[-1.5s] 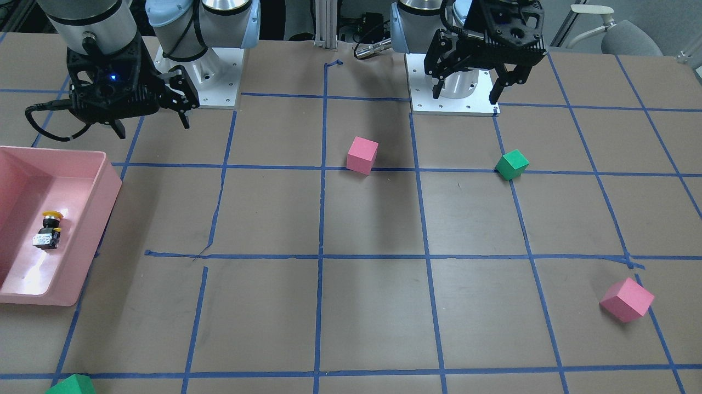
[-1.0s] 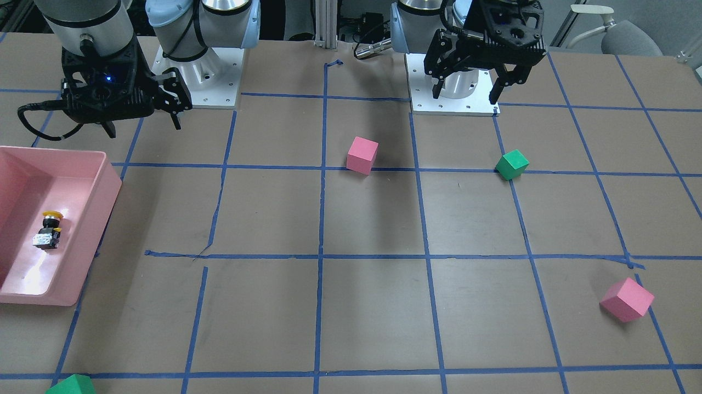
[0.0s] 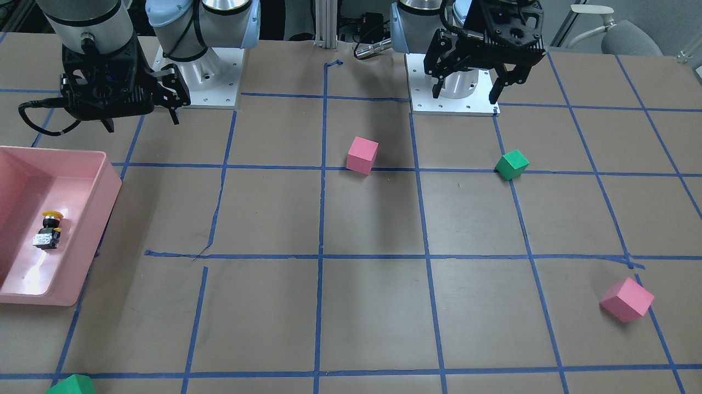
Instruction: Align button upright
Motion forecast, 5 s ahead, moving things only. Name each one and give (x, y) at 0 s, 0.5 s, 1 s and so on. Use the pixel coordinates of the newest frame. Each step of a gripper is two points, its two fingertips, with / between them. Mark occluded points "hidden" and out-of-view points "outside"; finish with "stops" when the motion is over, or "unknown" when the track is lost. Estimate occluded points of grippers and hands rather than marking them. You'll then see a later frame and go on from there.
yellow-capped black push button: (48, 230) (48, 230) (48, 230) (48, 230) (48, 230) (48, 230) (48, 230) (49, 230) (49, 230) (46, 228) (28, 217)
robot's right gripper: (175, 121)/(116, 128) (170, 126)/(110, 132) (124, 148)/(62, 149) (51, 179)/outside (36, 201)/outside (42, 212)/outside (48, 227)/(7, 222) (63, 232)/(25, 227) (73, 235)/(39, 230) (67, 234)/(51, 231) (49, 226)/(31, 222)

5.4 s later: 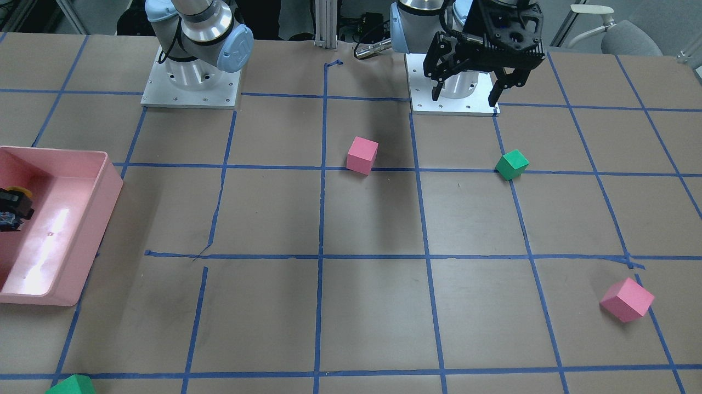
yellow-capped black push button: (13, 209) (88, 224) (162, 239) (231, 255) (280, 267) (302, 274) (322, 280) (329, 287) stops
robot's right gripper: (33, 216)/(14, 212) (64, 226)/(40, 223) (178, 236)/(156, 232) (256, 258)/(236, 254) (297, 266)/(278, 263) (323, 270)/(305, 267) (334, 282)/(317, 279) (341, 291)/(322, 288) (350, 285)/(310, 279) (322, 253)/(276, 246) (248, 228)/(197, 222)

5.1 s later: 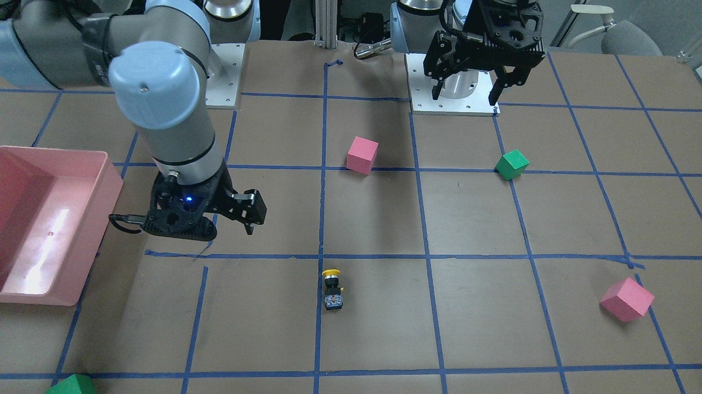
robot's left gripper: (487, 100)/(435, 96) (487, 100)/(435, 96) (482, 103)/(432, 99) (479, 110)/(429, 106) (469, 133)/(420, 129) (438, 165)/(392, 160) (404, 174)/(363, 172) (388, 197)/(348, 194) (376, 229)/(336, 226) (361, 250)/(321, 247) (349, 263)/(310, 259)
robot's right gripper: (235, 221)/(183, 217) (205, 187)/(149, 182) (202, 149)/(144, 145) (201, 144)/(143, 140) (200, 145)/(142, 142) (198, 147)/(138, 147) (199, 147)/(138, 146) (197, 148)/(137, 147) (196, 149)/(136, 149) (187, 158)/(124, 159) (183, 149)/(119, 150)

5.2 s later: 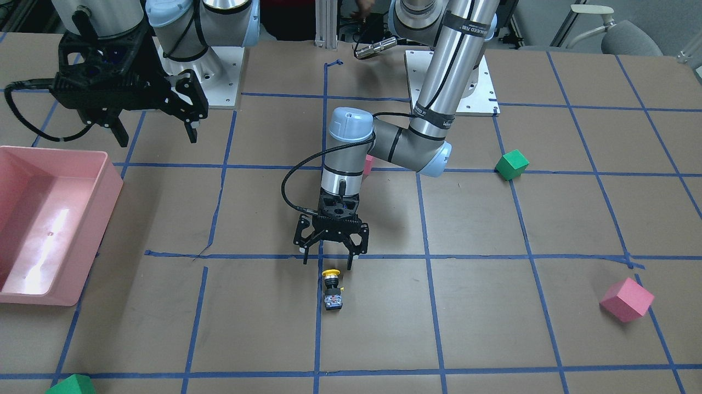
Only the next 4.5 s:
yellow-capped black push button: (332, 290) (333, 290) (334, 289) (332, 272) (328, 250) (326, 254) (323, 261) stops
robot's left gripper: (348, 267)/(308, 262) (344, 273)/(307, 269) (342, 277)/(321, 275) (344, 273)/(326, 273) (335, 235)/(317, 238) (326, 233)/(310, 238) (328, 241)/(307, 249) (358, 234)/(319, 246) (431, 179)/(381, 177) (484, 148)/(428, 146)
robot's right gripper: (194, 138)/(132, 142) (205, 118)/(148, 123) (205, 115)/(148, 120) (203, 115)/(146, 120) stops

